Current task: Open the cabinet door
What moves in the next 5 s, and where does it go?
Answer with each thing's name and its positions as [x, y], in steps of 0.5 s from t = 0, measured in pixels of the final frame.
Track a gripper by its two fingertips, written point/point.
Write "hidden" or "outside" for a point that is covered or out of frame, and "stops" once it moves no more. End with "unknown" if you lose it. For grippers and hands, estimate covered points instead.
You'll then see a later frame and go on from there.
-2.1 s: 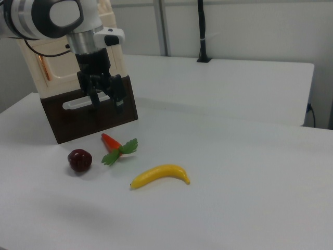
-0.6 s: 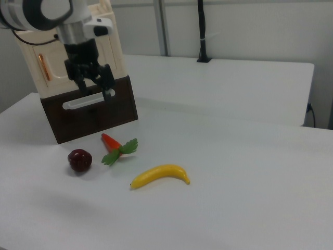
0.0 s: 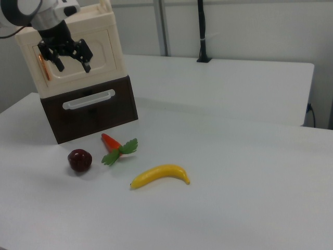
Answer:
gripper: [88, 71]/[64, 70] [75, 61]/[50, 64] [67, 57]/[41, 64] [60, 58]/[35, 65] [56, 57]/[32, 63] [51, 58]/[34, 62] [47, 60]/[39, 62] [45, 60]/[41, 61] [45, 63]/[41, 63] [48, 67]/[42, 68] [60, 67]/[38, 71]

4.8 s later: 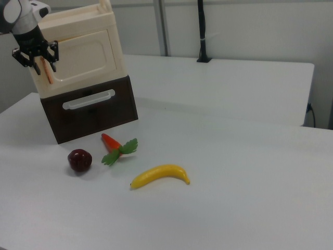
cream cabinet door with orange handle: [77, 60] [77, 60] [78, 61] [78, 61] [79, 62] [81, 62] [83, 63] [86, 64] [88, 64] [96, 64] [110, 62]
gripper: [54, 71]/[41, 73] [60, 65]/[36, 69] [46, 43]/[20, 48] [43, 44]/[16, 49] [44, 49]/[18, 54] [50, 52]/[24, 56] [42, 46]/[14, 51] [49, 61]/[23, 65] [56, 66]/[30, 69] [66, 67]/[41, 69] [69, 63]/[45, 66]

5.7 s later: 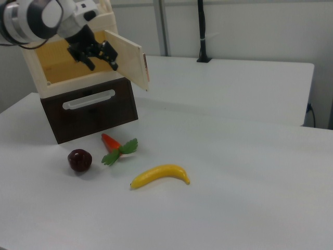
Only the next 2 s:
gripper: [114, 69]/[93, 69] [140, 69]/[120, 68] [141, 84]/[121, 83] [134, 106]/[112, 105] [123, 115]/[100, 112]

